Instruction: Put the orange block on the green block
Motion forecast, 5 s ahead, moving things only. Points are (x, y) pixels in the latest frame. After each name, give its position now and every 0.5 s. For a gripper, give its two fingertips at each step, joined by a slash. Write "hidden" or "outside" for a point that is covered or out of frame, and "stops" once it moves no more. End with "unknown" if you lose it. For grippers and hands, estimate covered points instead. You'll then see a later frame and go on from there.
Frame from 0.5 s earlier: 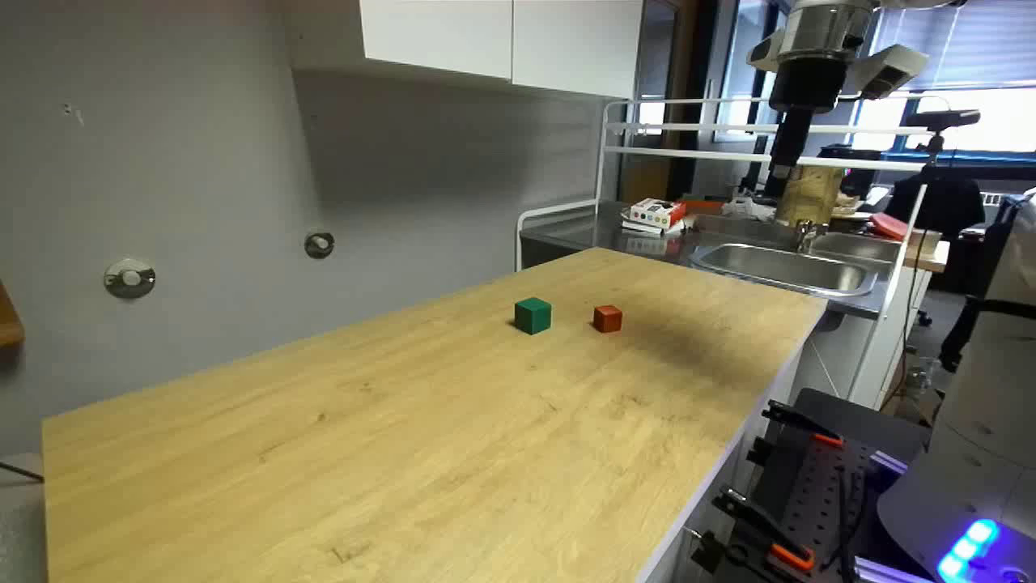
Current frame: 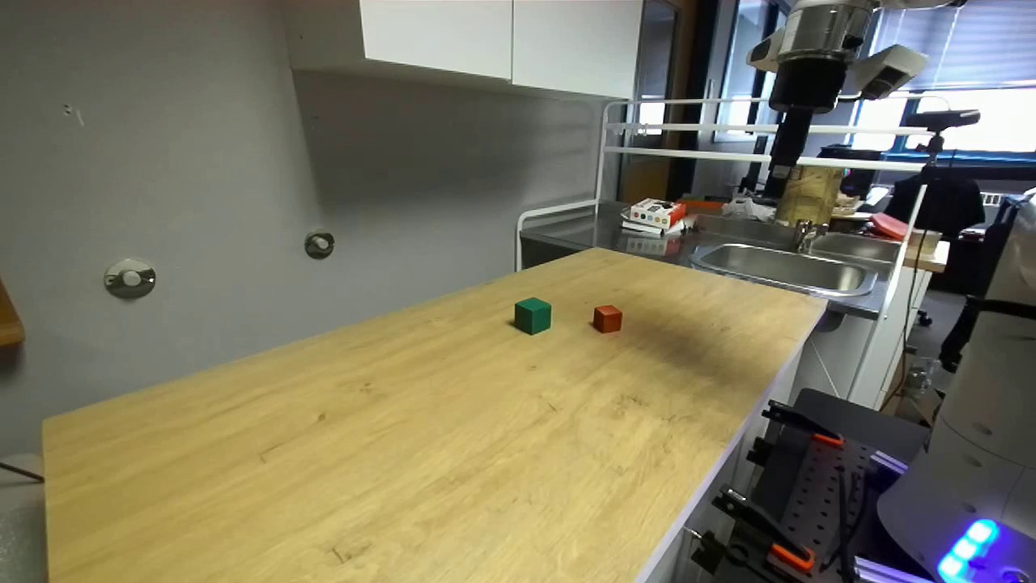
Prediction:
orange block: (607, 319) (607, 319) (607, 319) (607, 319) (607, 319) (607, 319) (607, 319) (607, 319) (599, 313) (573, 282) (549, 269)
gripper: (769, 201)/(769, 201) (769, 203)/(768, 203) (733, 214)/(720, 213) (667, 227)/(641, 223) (633, 251)/(599, 251) (634, 282)/(597, 286) (627, 305)/(590, 309) (621, 319)/(592, 322) (611, 316)/(593, 318) (583, 283)/(566, 285) (559, 270)/(543, 272)

